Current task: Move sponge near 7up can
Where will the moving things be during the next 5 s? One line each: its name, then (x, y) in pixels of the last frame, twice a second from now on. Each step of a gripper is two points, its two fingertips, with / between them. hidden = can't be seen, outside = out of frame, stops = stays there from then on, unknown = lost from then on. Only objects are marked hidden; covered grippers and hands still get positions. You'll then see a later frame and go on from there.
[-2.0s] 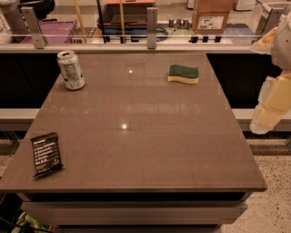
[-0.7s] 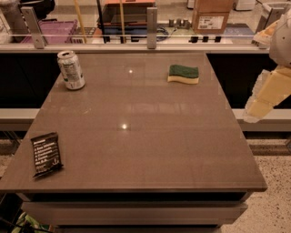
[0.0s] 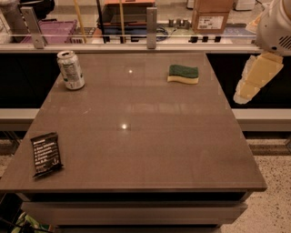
robot gripper with yellow fingers: (240, 100)/(248, 28) (235, 95)/(242, 27) (231, 88)/(236, 26) (227, 79)/(229, 23) (222, 72)/(224, 20) (213, 72)/(215, 24) (206, 73)/(204, 30) (202, 76)/(200, 35) (198, 79)/(196, 40) (195, 82)/(193, 45) (193, 84)/(191, 48)

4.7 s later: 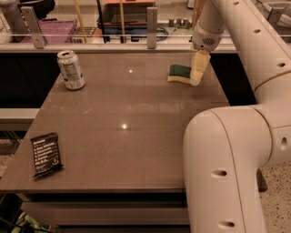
green and yellow sponge: (183, 74) (183, 74) (183, 74) (183, 74) (183, 74) (184, 77) (184, 77) (184, 76) (184, 72) (184, 66) (180, 62)
robot gripper with yellow fingers: (194, 83)/(192, 47) (193, 84)/(191, 49) (191, 85)/(189, 51) (189, 86)/(187, 53) (186, 88)/(185, 61) (185, 87)/(184, 68) (185, 85)/(184, 71) (185, 84)/(184, 71) (185, 81)/(185, 67) (186, 75)/(185, 61) (181, 71)/(181, 57)

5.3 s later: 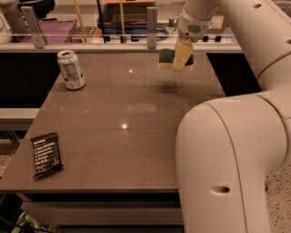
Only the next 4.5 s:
green and yellow sponge: (176, 60) (159, 62) (144, 67) (130, 72) (121, 76) (113, 80) (109, 82) stops
robot gripper with yellow fingers: (177, 69)/(177, 55) (160, 71)/(160, 57) (144, 76)/(145, 61) (130, 81)/(131, 66) (120, 85)/(122, 71) (112, 88)/(115, 74) (107, 90)/(110, 76) stops

